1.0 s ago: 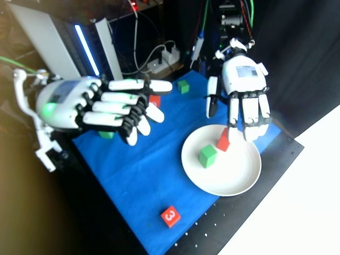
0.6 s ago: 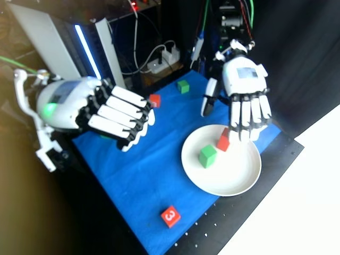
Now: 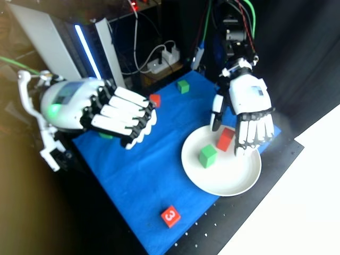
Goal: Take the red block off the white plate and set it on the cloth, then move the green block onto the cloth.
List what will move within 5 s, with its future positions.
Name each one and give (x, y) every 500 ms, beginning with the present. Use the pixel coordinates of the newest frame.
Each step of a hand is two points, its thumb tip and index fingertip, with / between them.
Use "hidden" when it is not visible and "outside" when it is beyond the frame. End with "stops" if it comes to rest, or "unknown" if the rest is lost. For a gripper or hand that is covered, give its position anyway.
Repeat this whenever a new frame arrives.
red rectangular block: (226, 139) (225, 139) (224, 134) (214, 109) (202, 96) (193, 97) (192, 101) (194, 99) stops
left robot hand: (132, 112)/(154, 123) (132, 112)/(155, 122) (132, 112)/(153, 124) (132, 112)/(153, 124) (132, 113)/(152, 125) (132, 113)/(152, 125) (132, 113)/(153, 126) (148, 118)/(169, 128) (184, 128)/(207, 133) (204, 140)/(222, 144) (209, 144)/(226, 148)
right robot hand: (214, 130)/(240, 155) (218, 133)/(232, 148) (217, 131)/(230, 143) (208, 105)/(217, 118) (197, 92)/(203, 105) (186, 91)/(194, 106) (181, 90)/(197, 109) (187, 86)/(211, 104) (202, 82)/(228, 93) (206, 78)/(233, 85) (206, 78)/(231, 85)

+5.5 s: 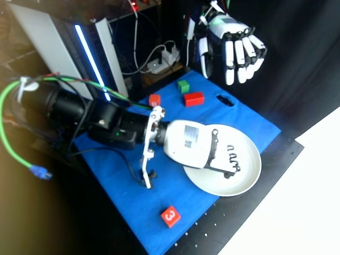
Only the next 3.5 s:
left robot hand: (214, 149)/(229, 151) (211, 148)/(226, 149) (209, 146)/(223, 147) (191, 127)/(206, 129) (152, 134)/(165, 136) (132, 140)/(145, 143) (130, 135)/(152, 139) (130, 131)/(165, 134)
right robot hand: (207, 77)/(229, 84) (209, 76)/(228, 82) (211, 76)/(226, 81) (218, 72)/(224, 72) (218, 70)/(222, 69) stops

